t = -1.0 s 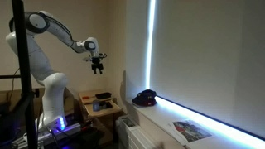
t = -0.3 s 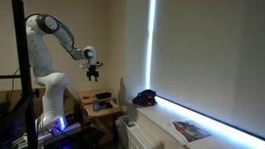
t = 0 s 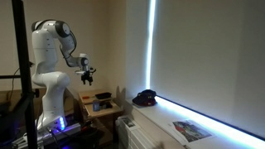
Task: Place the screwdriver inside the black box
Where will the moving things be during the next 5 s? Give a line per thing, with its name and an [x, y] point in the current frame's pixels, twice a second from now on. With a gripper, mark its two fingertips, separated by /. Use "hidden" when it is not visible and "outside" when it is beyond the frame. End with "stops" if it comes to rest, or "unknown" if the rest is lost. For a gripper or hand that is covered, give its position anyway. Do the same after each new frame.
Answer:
red-handled screwdriver: [88, 97] [88, 97] [88, 97] [88, 97] [88, 97] [88, 97] [88, 97] [88, 97] [88, 97] [90, 95] [95, 89]
gripper: [91, 85]/[85, 84] [90, 85]/[85, 84] [86, 90]/[82, 88] [85, 90]/[82, 88] [84, 94]/[82, 91] [86, 97]/[83, 94] [87, 97]/[84, 95] [86, 99]/[83, 97] [86, 99]/[84, 98] [87, 97]/[86, 97] [92, 91]/[91, 90]

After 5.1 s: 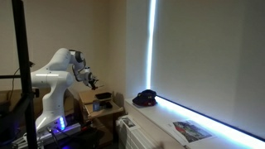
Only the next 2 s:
red-handled screwdriver: [97, 87] [99, 90] [100, 93] [100, 95] [101, 96]
gripper: [94, 90]/[93, 89] [99, 92]/[99, 91] [98, 95]/[97, 94] [97, 97]/[95, 95] [96, 94]/[95, 90]

